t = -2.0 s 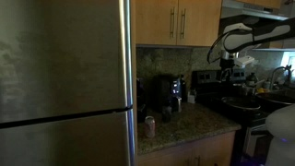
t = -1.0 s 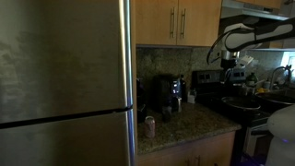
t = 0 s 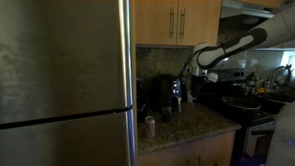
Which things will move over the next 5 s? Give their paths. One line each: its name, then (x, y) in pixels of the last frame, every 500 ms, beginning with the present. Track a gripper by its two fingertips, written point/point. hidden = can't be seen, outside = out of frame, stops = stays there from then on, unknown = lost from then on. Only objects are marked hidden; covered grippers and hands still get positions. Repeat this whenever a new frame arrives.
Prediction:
glass spice jar with dark lid: (167, 113) (167, 113) (167, 113) (167, 113) (167, 113) (167, 112) (168, 112) (177, 108) (193, 101) (209, 96) (214, 95)
gripper: (196, 98)/(194, 102) (189, 99)/(186, 104) (182, 101)/(176, 105) (175, 101)/(168, 104) (173, 102)/(165, 104) (170, 104)/(163, 106) (170, 103)/(165, 105) (176, 101)/(171, 102) (202, 87)/(196, 88) (213, 85)/(206, 86) (222, 90)/(215, 90)

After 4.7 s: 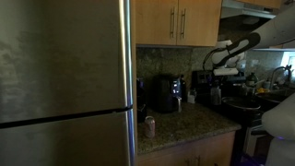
glass spice jar with dark lid: (216, 95) (213, 96) (209, 97) (205, 97) (202, 98) (199, 97) stops
gripper: (219, 87)/(212, 87) (221, 90)/(214, 90) (213, 91)/(206, 90) (211, 93)/(205, 92) (206, 94)/(200, 92) (203, 93)/(198, 92) (205, 91)/(196, 90) (210, 85)/(200, 85) (214, 83)/(203, 83) (204, 88)/(193, 87) (190, 87)/(180, 86)

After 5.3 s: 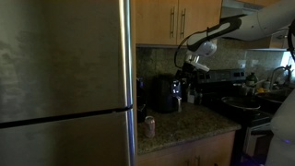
gripper: (186, 88)/(178, 86) (174, 93)/(167, 90) (169, 104)/(162, 104) (161, 112)/(154, 113) (157, 115)/(150, 117) (156, 115)/(149, 119) (155, 115)/(149, 119) (155, 116)/(148, 120) (157, 116)/(150, 121) (157, 116)/(150, 121) (165, 91)/(158, 93)

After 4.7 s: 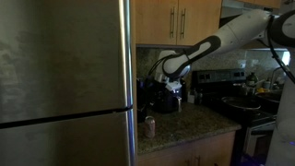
gripper: (159, 105)/(152, 108) (166, 90)/(159, 92) (168, 98)/(161, 100) (167, 85)/(160, 87) (163, 103)/(156, 106) (159, 114)/(152, 117) (158, 118)/(150, 122) (156, 120)/(149, 124) (154, 124)/(148, 128) (153, 125)/(150, 127) (155, 123)/(152, 126)

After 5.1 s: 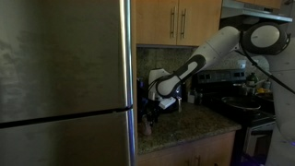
gripper: (155, 122)/(152, 126) (156, 112)/(149, 117) (156, 112)/(148, 117) (151, 115)/(143, 119) (149, 117)/(142, 121) (147, 119)/(143, 121) (149, 117)/(144, 120) (149, 109)/(141, 113) (157, 112)/(150, 117) (156, 115)/(149, 120) (155, 120)/(148, 125)

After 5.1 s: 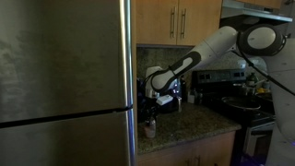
pink soda can: (150, 127) (146, 126) (146, 122) (146, 123) (146, 122) (146, 122) (146, 122) (145, 122) (147, 123) (156, 119) (164, 116)
gripper: (154, 121)/(148, 125) (153, 123)/(151, 125) (155, 121)/(150, 125) (156, 115)/(146, 119) (158, 115)/(147, 119) (157, 116)/(146, 117) (156, 119)/(145, 118) (152, 121)/(141, 119) (151, 124)/(143, 123) (151, 122)/(147, 121) (169, 114)/(165, 114)

